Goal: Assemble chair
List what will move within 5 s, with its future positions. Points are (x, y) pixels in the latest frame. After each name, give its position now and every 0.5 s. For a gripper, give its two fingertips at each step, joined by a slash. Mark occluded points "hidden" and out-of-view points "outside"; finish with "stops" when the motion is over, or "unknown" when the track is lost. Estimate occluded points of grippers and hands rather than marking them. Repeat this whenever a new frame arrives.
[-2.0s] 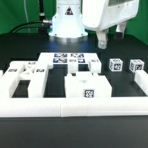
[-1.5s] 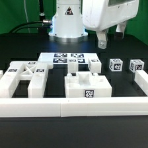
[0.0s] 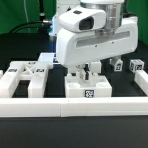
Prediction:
white chair seat: (88, 86) (88, 86) (88, 86) (87, 86) (87, 87) (94, 87) (109, 89) (121, 90) stops
gripper: (87, 79)/(109, 73) (88, 78)/(114, 74) (87, 86)/(114, 83) (94, 89)/(110, 87) (102, 88)/(103, 88) (107, 87)/(108, 87) (132, 91)/(133, 91) (139, 92)/(141, 92) (133, 88)/(143, 87) (112, 62)/(139, 59) (104, 61)/(129, 58)

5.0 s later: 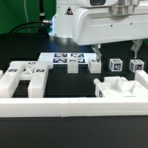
white chair leg: (95, 65) (95, 65) (95, 65) (95, 65) (95, 65) (95, 65) hidden hidden (106, 46) (107, 50) (112, 51)
gripper: (104, 61)/(129, 58) (83, 64)/(107, 62) (83, 63)/(107, 61) (85, 62)/(108, 60) (85, 63)/(107, 62) (86, 66)/(107, 65) (92, 66)/(101, 65) (97, 52)/(107, 51) (99, 55)/(110, 54) (101, 50)/(112, 49) (110, 48)/(122, 46)

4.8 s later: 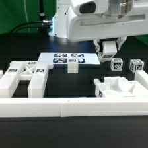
white chair leg: (108, 51) (118, 51) (122, 55) (131, 61) (137, 65) (143, 68) (144, 70) (144, 72) (143, 74) stops
gripper: (103, 50)/(115, 49) (112, 48)/(124, 47) (116, 51)/(129, 49) (125, 56)/(138, 54) (126, 59)/(138, 58) (138, 61)/outside (140, 63)/outside (140, 66)/outside (139, 68)/outside (130, 66)/outside (125, 57)/outside

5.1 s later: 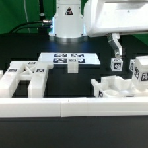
white chair seat: (121, 89) (121, 89) (121, 89) (121, 89) (121, 89) (121, 89) (121, 89) (125, 89) (127, 89) (128, 90) (128, 90)
white chair leg: (143, 75) (143, 75) (143, 75) (143, 75) (143, 75) (143, 75) (142, 74) (145, 74) (145, 74) (147, 75) (147, 75)
gripper: (125, 58)/outside (129, 61)/outside (128, 67)/outside (126, 66)/outside (128, 68)/outside (138, 68)/outside (136, 67)/outside (138, 66)/outside (140, 66)/outside outside (142, 65)/outside

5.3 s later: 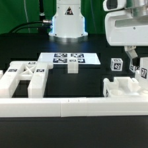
gripper: (139, 66)/outside (134, 62)/outside (133, 66)/outside (141, 65)/outside (142, 66)/outside (145, 65)/outside (147, 65)/outside outside (142, 65)/outside (134, 65)/outside (132, 66)/outside

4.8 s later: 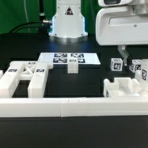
gripper: (133, 65)/outside (134, 66)/outside (140, 68)/outside (144, 67)/outside (145, 66)/outside (147, 65)/outside (139, 65)/outside (137, 66)/outside (140, 68)/outside (142, 69)/outside (146, 68)/outside

